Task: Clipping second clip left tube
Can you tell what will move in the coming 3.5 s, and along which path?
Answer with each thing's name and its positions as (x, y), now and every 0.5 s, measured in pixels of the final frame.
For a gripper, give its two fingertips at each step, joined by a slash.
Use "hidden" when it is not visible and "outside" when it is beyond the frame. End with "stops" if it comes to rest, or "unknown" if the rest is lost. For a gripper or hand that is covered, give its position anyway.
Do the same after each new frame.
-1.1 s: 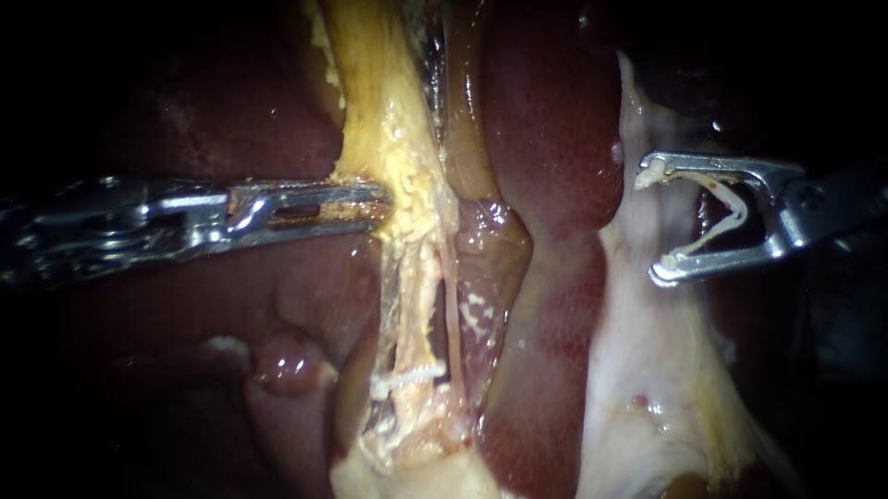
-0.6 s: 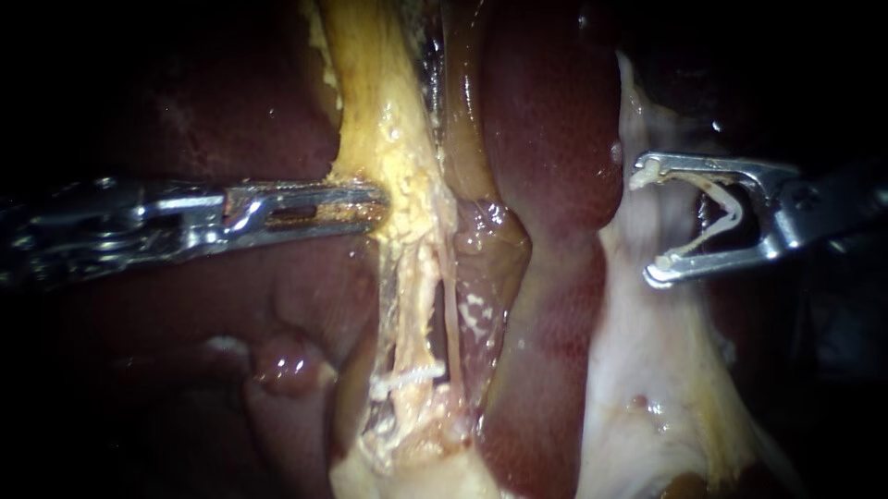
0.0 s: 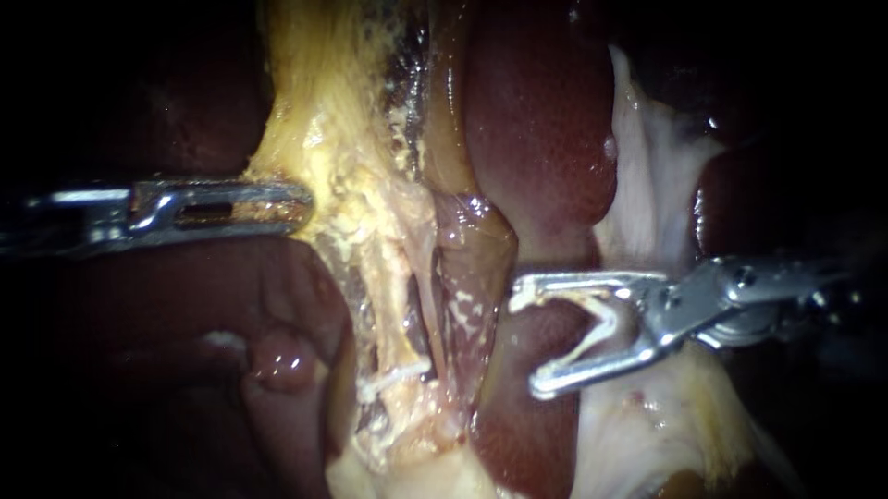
white surgical clip: (574, 330) (526, 338) (477, 347) (441, 355) (422, 363) (404, 369) (389, 370) (377, 371)
left gripper: (312, 201)/(308, 216) (313, 209)/(309, 225) (313, 217)/(309, 233) (312, 222)/(308, 238) (309, 221)/(305, 238) stops
right gripper: (515, 284)/(534, 390) (474, 299)/(487, 391) (433, 313)/(440, 393) (403, 324)/(403, 397) (392, 329)/(380, 405) (381, 337)/(359, 410) (370, 351)/(343, 403) (361, 362)/(330, 396)

